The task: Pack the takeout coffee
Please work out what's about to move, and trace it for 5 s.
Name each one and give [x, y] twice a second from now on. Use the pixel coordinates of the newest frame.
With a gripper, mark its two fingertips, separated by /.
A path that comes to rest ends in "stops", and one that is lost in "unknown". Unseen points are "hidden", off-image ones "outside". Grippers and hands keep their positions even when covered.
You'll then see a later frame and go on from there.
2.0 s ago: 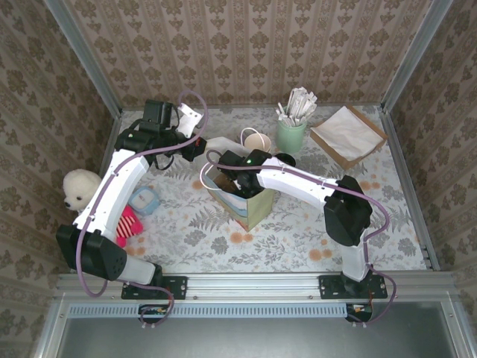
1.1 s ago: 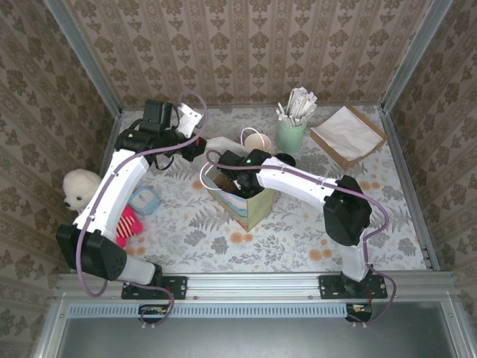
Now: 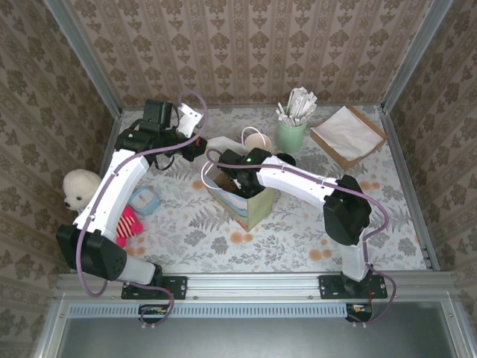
robot's right gripper: [243, 208]/[260, 196] [242, 209]/[261, 196] [240, 209]/[260, 196] [239, 210]/[262, 195] [238, 208]/[262, 193] [235, 203]/[259, 189] [231, 193]/[255, 178] [228, 185]/[252, 169] [228, 183]/[252, 168] [232, 179]/[257, 163] [259, 155]/[285, 160]

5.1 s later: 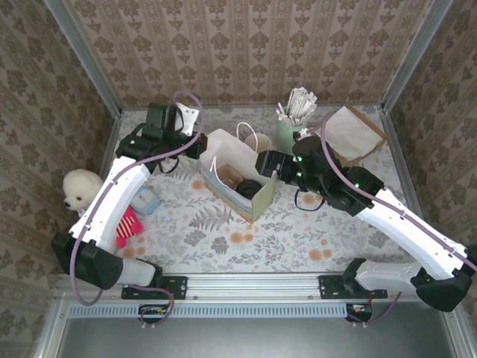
coffee cup with black lid: [248, 192] [248, 188] [253, 188] [257, 187] [262, 186] stops
robot's left gripper: [206, 142]/[206, 142] [199, 142]/[199, 142] [206, 158]/[206, 158] [204, 157]/[205, 157] [210, 157]/[210, 157] [194, 161]/[215, 148] [178, 160]/[202, 145] [178, 158]/[202, 143] [179, 158]/[203, 144] [179, 158]/[202, 143] [175, 143]/[200, 136]
robot's right gripper: [260, 160]/[287, 167] [260, 173]/[270, 176] [263, 156]/[269, 157] [254, 141]/[276, 138] [301, 111]/[314, 111] [297, 108]/[305, 109] [295, 114]/[303, 116] [295, 118]/[303, 119] [299, 120]/[301, 120] [306, 113]/[306, 113] [314, 105]/[314, 105]

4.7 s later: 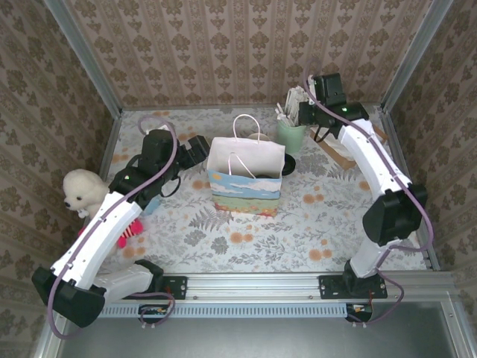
paper-wrapped straw: [297, 116] [306, 114] [283, 133] [253, 156] hidden hidden hidden hidden hidden hidden hidden
white paper napkin: [347, 133] [347, 133] hidden [347, 133] [347, 133] [347, 133] [347, 133] [347, 133] [334, 126] [318, 116] [301, 106]
robot's left gripper: [178, 156]/[202, 144] [181, 137]/[206, 134] [188, 137]/[212, 138] [189, 138]/[213, 140] [184, 140]/[209, 141] [164, 154]/[191, 149] [163, 154]/[189, 147] [163, 154]/[189, 147] [162, 154]/[188, 146] [173, 137]/[199, 138] [229, 116]/[241, 150]
robot's right gripper: [305, 111]/[306, 111] [323, 106]/[323, 106] [301, 128]/[301, 128] [261, 142]/[261, 142] [282, 138]/[303, 133] [334, 150]/[354, 150] [341, 159]/[347, 156] [342, 159]/[345, 157] [343, 153]/[343, 153] [350, 126]/[350, 126] [301, 112]/[301, 111]

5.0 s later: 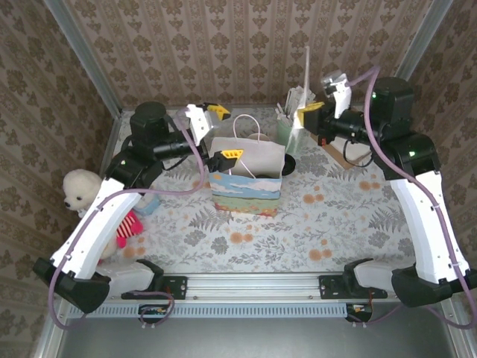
white paper napkin: [301, 106] [272, 123] [247, 133] [232, 130] [232, 132] [240, 140] [248, 148] [248, 158] [239, 163] [234, 161] [241, 166]
robot's left gripper: [229, 116]/[242, 150] [250, 119]/[252, 156] [251, 128]/[252, 141] [242, 127]/[242, 128] [242, 126]/[243, 126] [240, 126]/[243, 130] [185, 123]/[211, 138] [151, 149]/[177, 138] [165, 167]/[187, 151] [174, 170]/[196, 155] [176, 172]/[198, 157]
robot's right gripper: [300, 112]/[300, 112] [240, 130]/[240, 130] [231, 131]/[231, 131] [240, 135]/[250, 122] [242, 144]/[255, 130] [243, 140]/[243, 139] [262, 153]/[262, 152] [259, 161]/[259, 161] [248, 169]/[248, 168] [242, 173]/[245, 163] [248, 159]/[265, 134]

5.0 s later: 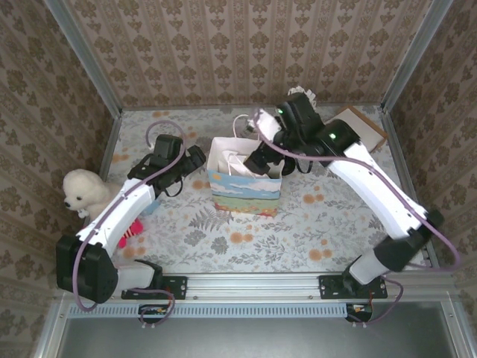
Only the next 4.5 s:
landscape-printed paper bag: [246, 177] [246, 177] [246, 177] [247, 177] [250, 173] [251, 169] stops
white paper napkin: [241, 166] [242, 166] [242, 167] [245, 167] [247, 163] [247, 158] stops
robot's left gripper: [176, 172]/[198, 157] [171, 186]/[194, 171] [175, 198]/[197, 184] [181, 203]/[203, 189] [191, 199]/[213, 186] [181, 191]/[203, 177] [132, 185]/[156, 169] [129, 185]/[155, 178] [144, 171]/[169, 170] [143, 172]/[168, 171]
robot's right gripper: [247, 160]/[264, 135] [301, 156]/[327, 165] [293, 207]/[317, 212] [266, 220]/[287, 217] [265, 199]/[286, 196] [269, 195]/[289, 188] [303, 165]/[331, 161] [356, 172]/[381, 187] [338, 168]/[364, 175] [325, 168]/[351, 169]

